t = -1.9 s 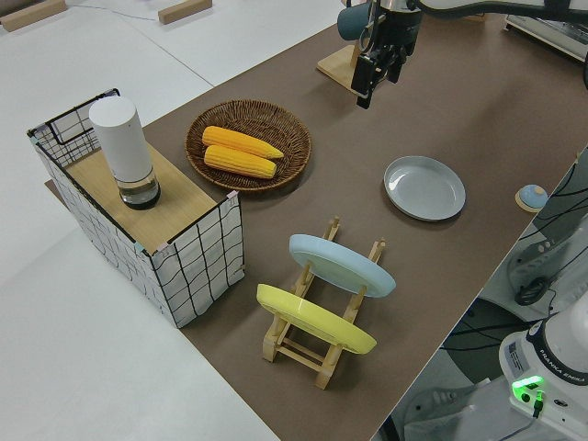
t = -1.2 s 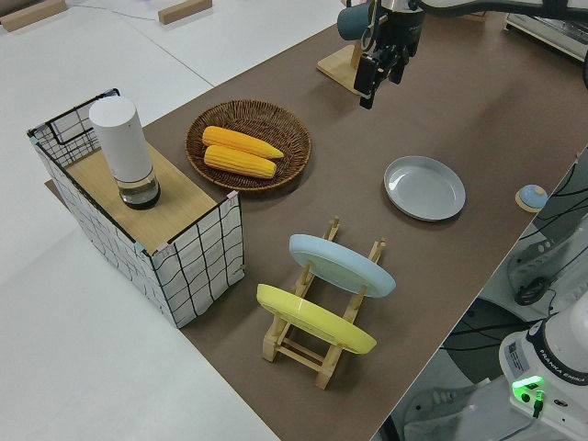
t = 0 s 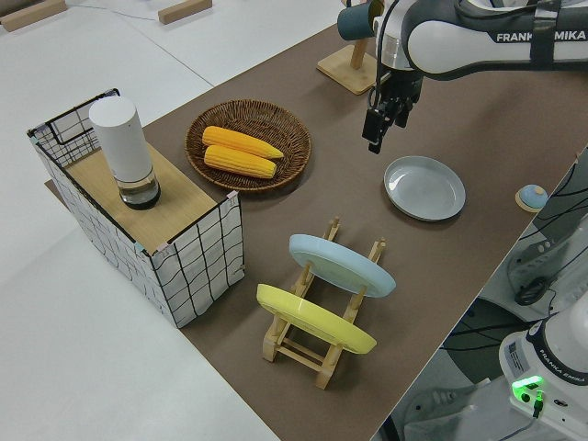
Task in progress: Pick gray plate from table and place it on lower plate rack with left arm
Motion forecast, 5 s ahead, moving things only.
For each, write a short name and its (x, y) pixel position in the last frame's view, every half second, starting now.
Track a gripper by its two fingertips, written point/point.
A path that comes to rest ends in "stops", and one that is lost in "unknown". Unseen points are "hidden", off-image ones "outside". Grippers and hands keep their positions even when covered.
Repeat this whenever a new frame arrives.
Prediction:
gray plate: (424, 188) (424, 188) (424, 188) (424, 188) (424, 188) (424, 186) (422, 182) (423, 171) (428, 153) (430, 140) (431, 134)
black robot gripper: (374, 151)/(401, 125) (379, 173)/(405, 148) (385, 195)/(409, 171) (388, 204)/(409, 182) (390, 204)/(407, 185) (392, 203)/(404, 188) (395, 201)/(401, 191) (399, 189)/(403, 182) (406, 166)/(410, 158) (410, 147)/(413, 140) (411, 133)/(414, 127)

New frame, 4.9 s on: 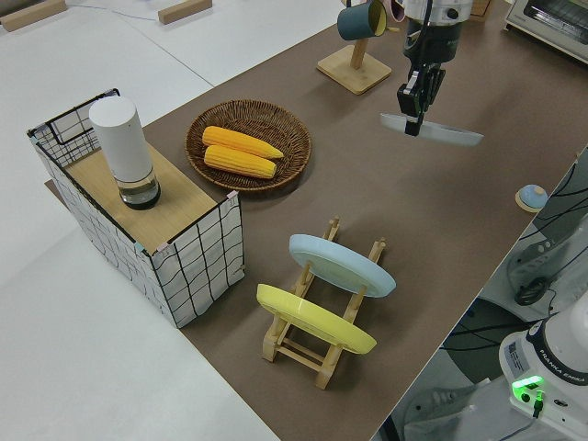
gray plate: (432, 130) (427, 143) (422, 155) (413, 172) (403, 191) (390, 204) (376, 216) (368, 222) (365, 224) stops
black robot gripper: (412, 134)/(414, 128) (411, 131)/(414, 127) (410, 128)/(413, 126) (403, 145)/(406, 143) (396, 165)/(399, 164) (383, 180)/(386, 178) (371, 194)/(373, 193) (364, 198)/(367, 199) (360, 193)/(366, 201) (357, 189)/(364, 203) (368, 152)/(380, 155)

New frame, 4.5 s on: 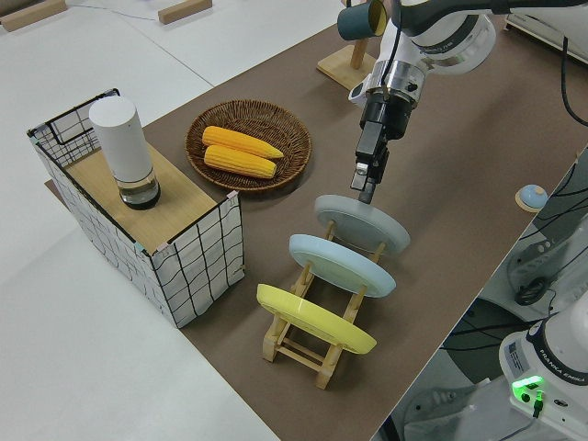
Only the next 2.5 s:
black robot gripper: (356, 188)/(364, 203) (369, 150)/(382, 152) (381, 111)/(400, 100) (392, 75)/(416, 52) (391, 72)/(419, 50) (390, 68)/(422, 48)

